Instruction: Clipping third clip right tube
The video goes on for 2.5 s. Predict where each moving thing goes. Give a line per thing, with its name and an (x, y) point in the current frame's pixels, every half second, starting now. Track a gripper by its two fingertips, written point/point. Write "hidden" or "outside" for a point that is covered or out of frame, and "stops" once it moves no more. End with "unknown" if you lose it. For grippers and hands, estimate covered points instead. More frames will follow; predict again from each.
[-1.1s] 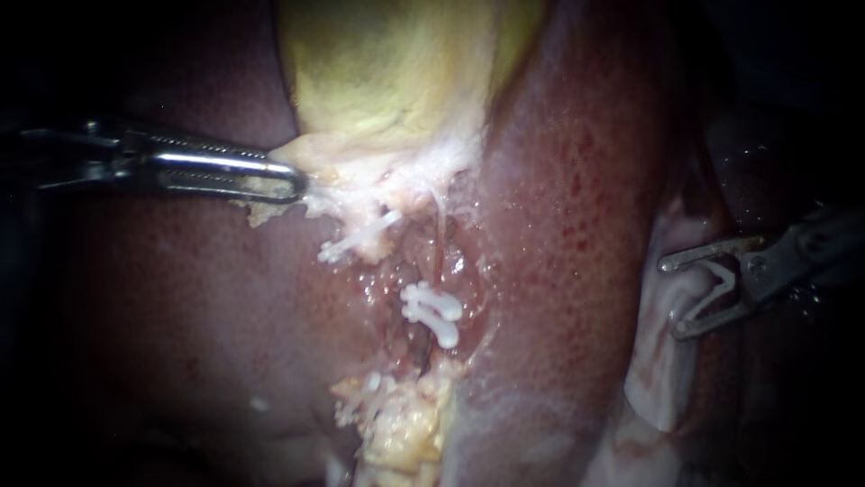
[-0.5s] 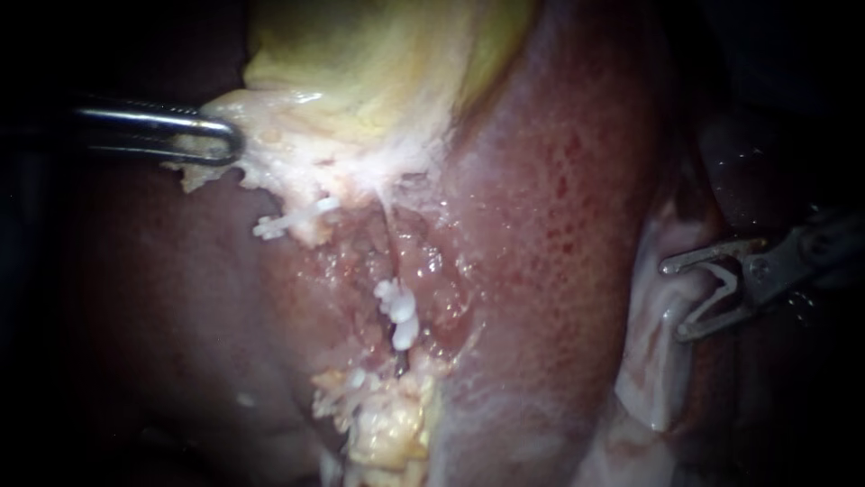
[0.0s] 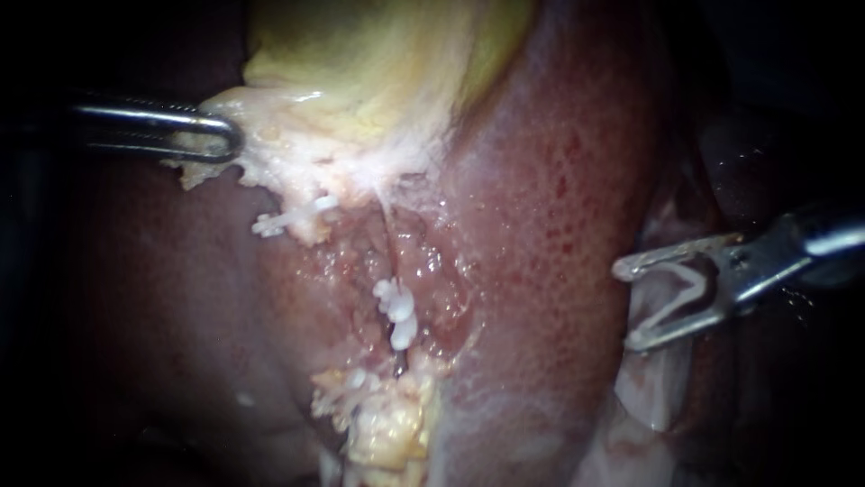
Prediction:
white surgical clip: (670, 294) (532, 300) (477, 245) (446, 251) (414, 257) (383, 262)
right gripper: (615, 269)/(629, 344) (476, 275)/(482, 357) (427, 221)/(418, 284) (394, 227)/(387, 289) (361, 234)/(356, 294) (328, 241)/(326, 299)

